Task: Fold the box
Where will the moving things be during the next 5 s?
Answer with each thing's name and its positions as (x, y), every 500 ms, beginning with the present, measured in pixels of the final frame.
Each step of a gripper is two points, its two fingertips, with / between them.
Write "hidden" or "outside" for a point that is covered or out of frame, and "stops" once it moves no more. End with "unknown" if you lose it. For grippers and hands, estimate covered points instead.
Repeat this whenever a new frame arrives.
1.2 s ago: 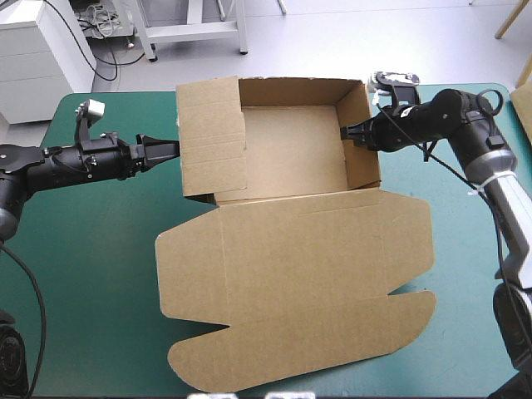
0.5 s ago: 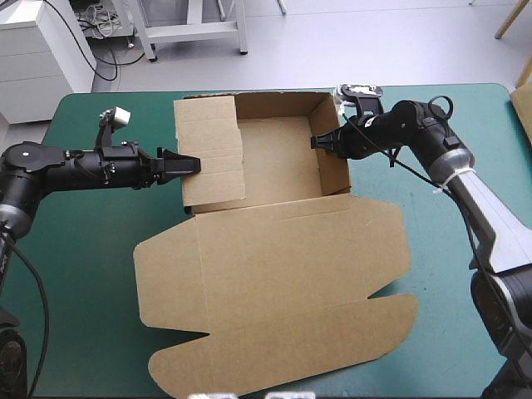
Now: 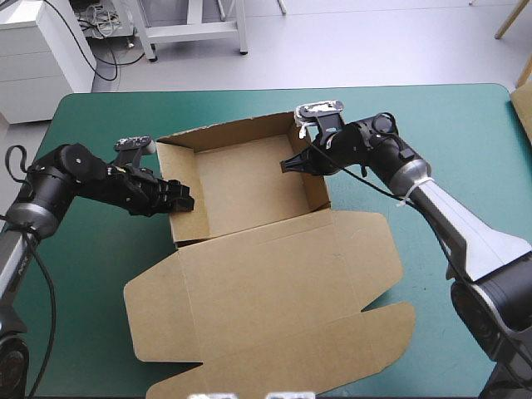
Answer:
brown cardboard box: (263, 263) (251, 271) (255, 273) (266, 280) (271, 281) (270, 280) (270, 280) (270, 280) (270, 280) (347, 264) (424, 248)
left gripper: (192, 201)/(190, 207) (169, 208)/(162, 209) (181, 198)/(174, 200) (199, 207)/(192, 207) (216, 208)/(209, 209) (225, 188)/(219, 190) (214, 138)/(208, 140) (164, 121)/(158, 125) (132, 186)/(126, 189) (118, 257)/(113, 258) (106, 323)/(101, 321)
right gripper: (306, 170)/(313, 170) (299, 180)/(306, 179) (316, 187)/(323, 186) (331, 198)/(339, 197) (336, 204)/(344, 204) (333, 193)/(340, 193) (336, 169)/(343, 169) (337, 174)/(343, 174) (327, 202)/(352, 198) (416, 190)/(435, 188) (507, 175)/(517, 177)

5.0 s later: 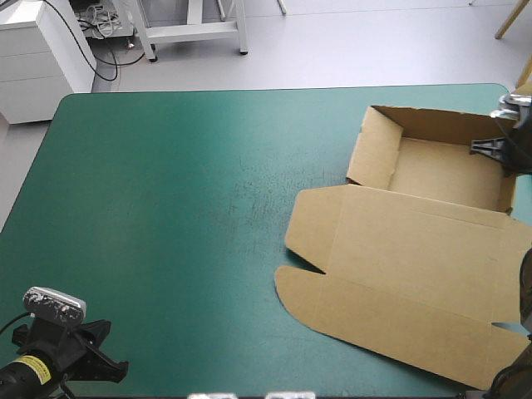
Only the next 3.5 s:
brown cardboard box: (423, 248) (439, 251) (454, 254) (469, 258) stops
right gripper: (507, 175)/(517, 177) outside outside outside outside outside (463, 324)/(470, 322) (454, 331)/(460, 328)

